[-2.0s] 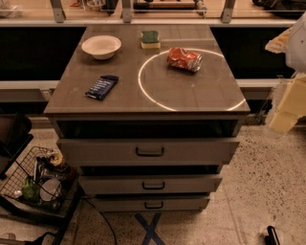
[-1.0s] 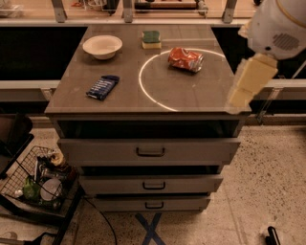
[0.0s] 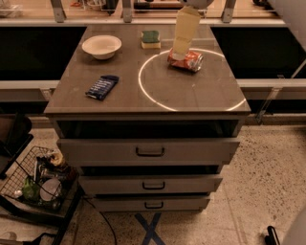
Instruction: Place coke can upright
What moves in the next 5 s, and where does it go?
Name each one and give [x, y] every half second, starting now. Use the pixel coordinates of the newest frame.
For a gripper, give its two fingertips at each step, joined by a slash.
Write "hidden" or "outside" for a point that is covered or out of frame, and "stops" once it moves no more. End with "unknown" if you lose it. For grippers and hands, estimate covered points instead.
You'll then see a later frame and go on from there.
robot gripper: [178, 58]/[195, 7] [175, 58]/[192, 9] [177, 58]/[192, 14] [179, 59]/[192, 20] [177, 61]/[190, 25] [174, 64]/[188, 29] [172, 70]/[187, 35] [171, 75]/[186, 40] [173, 74]/[186, 44] [176, 69]/[185, 48] [177, 68]/[184, 50]

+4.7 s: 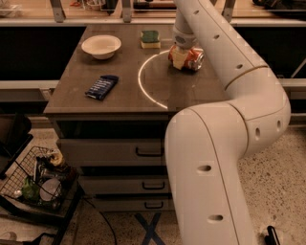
red coke can: [186, 58] [185, 59] [185, 59] [188, 54] [197, 38] [209, 25] [215, 19] [218, 19] [216, 22] [210, 28] [199, 40]
robot gripper: [177, 68]/[185, 49] [177, 69]/[184, 50] [176, 69]/[184, 50] [179, 64]/[186, 45] [186, 47]/[193, 30] [195, 33]/[201, 16] [202, 24]/[207, 8] [205, 22]/[207, 8] [204, 25]/[205, 11] [200, 30]/[201, 17] [190, 44]/[194, 30]

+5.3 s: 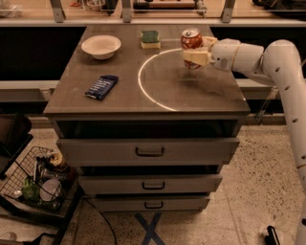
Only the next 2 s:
red coke can: [192, 49] [186, 55] [183, 56] stops
robot gripper: [183, 55]/[190, 39] [176, 60]/[186, 45] [173, 60]/[183, 46] stops

